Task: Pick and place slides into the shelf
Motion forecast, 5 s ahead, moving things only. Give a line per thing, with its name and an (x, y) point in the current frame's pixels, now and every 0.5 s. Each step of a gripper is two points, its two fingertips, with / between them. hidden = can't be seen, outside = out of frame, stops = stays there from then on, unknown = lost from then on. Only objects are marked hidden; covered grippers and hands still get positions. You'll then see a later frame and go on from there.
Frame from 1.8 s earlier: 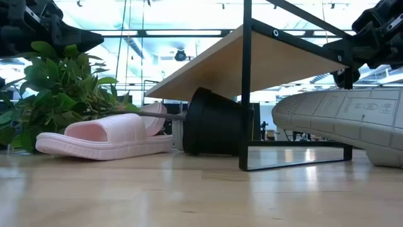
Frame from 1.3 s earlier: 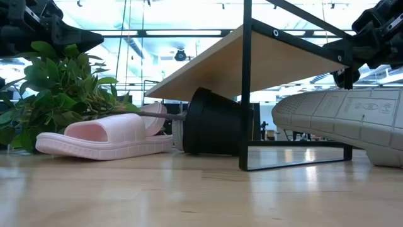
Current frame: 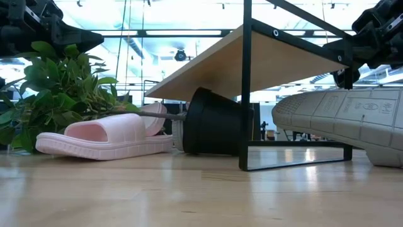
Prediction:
robot's left gripper: (104, 40)/(103, 39) (104, 41)/(102, 39) (104, 40)/(103, 39) (104, 40)/(103, 39) (104, 41)/(102, 39) (104, 40)/(103, 39) (104, 40)/(103, 39) (104, 41)/(102, 39) (104, 40)/(103, 39) (102, 32)/(101, 30) (88, 4)/(87, 2)
robot's right gripper: (320, 42)/(319, 43) (320, 42)/(319, 43) (320, 42)/(319, 43) (320, 42)/(319, 43) (320, 42)/(319, 43) (320, 42)/(319, 43) (320, 42)/(319, 43) (320, 43)/(319, 44) (320, 45)/(319, 46) (320, 40)/(319, 42) outside

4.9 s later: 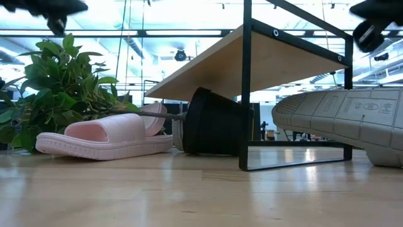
robot's left gripper: (88, 6)/(88, 5) (96, 1)/outside (104, 1)/outside (106, 0)/outside (106, 0)/outside (101, 15)/(101, 14) (109, 31)/(110, 30) (119, 35)/(119, 34) stops

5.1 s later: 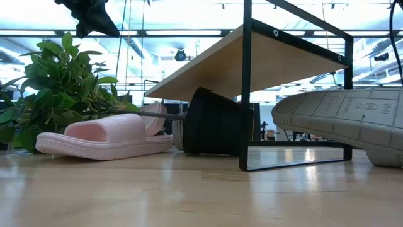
beige slide sandal: (356, 124) (356, 124) (368, 123) (379, 123) hidden hidden hidden (277, 6) (251, 19) (208, 40) (199, 49)
robot's left gripper: (119, 36)/(120, 34) (119, 35)/(119, 34) (119, 35)/(119, 34) (119, 35)/(119, 34) (119, 35)/(119, 34) (122, 19)/(121, 17) outside outside outside stops
robot's right gripper: outside outside outside outside outside outside outside outside (251, 16)/(251, 15) (242, 49)/(241, 47) (233, 58)/(232, 57)

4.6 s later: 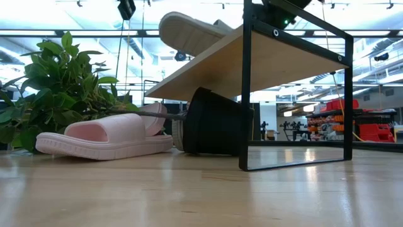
beige slide sandal: (206, 42) (197, 50) (190, 61) (185, 67) (184, 69) (183, 70) (181, 75) (178, 81) stops
robot's right gripper: (240, 53)/(239, 51) (233, 62)/(232, 60) (225, 76)/(225, 74) (226, 76)/(226, 75) (228, 77)/(228, 75) (226, 80)/(226, 78) (226, 87)/(225, 84) (228, 92)/(225, 84) (231, 94)/(227, 84) (241, 78)/(237, 69) (263, 69)/(263, 65)

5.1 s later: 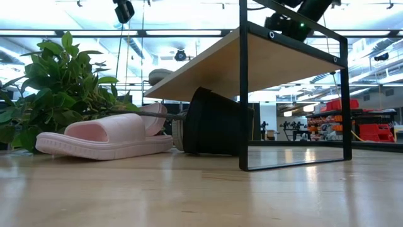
robot's left gripper: outside outside (153, 0)/outside (152, 18)/(152, 12) (152, 21)/(153, 15) stops
robot's right gripper: (268, 68)/(269, 67) (264, 64)/(271, 77) (260, 79)/(267, 89) (253, 87)/(259, 97) (245, 94)/(249, 105) (243, 86)/(244, 96) (245, 93)/(246, 102) (239, 101)/(239, 110) (239, 107)/(237, 112) (235, 116)/(231, 117) (232, 113)/(227, 114)

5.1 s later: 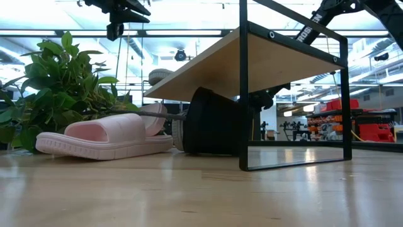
beige slide sandal: (190, 132) (190, 132) (190, 132) (190, 132) (190, 132) (188, 129) (198, 122) (242, 124) (264, 108) (276, 64) (289, 20)
robot's left gripper: (149, 21)/(150, 15) (149, 19)/(149, 13) (149, 19)/(149, 13) (149, 19)/(149, 13) (149, 19)/(149, 13) (149, 19)/(149, 13) (149, 19)/(149, 13) (149, 18)/(149, 13) (153, 12)/(153, 7) (155, 14)/(155, 10) (155, 9)/(156, 7)
robot's right gripper: (231, 112)/(226, 114) (229, 115)/(224, 117) (228, 119)/(223, 120) (225, 117)/(222, 118) (224, 115)/(220, 117) (222, 116)/(222, 117) (242, 125)/(242, 125) (268, 111)/(268, 111) (291, 80)/(291, 80) (318, 59)/(319, 59) (306, 5)/(306, 6)

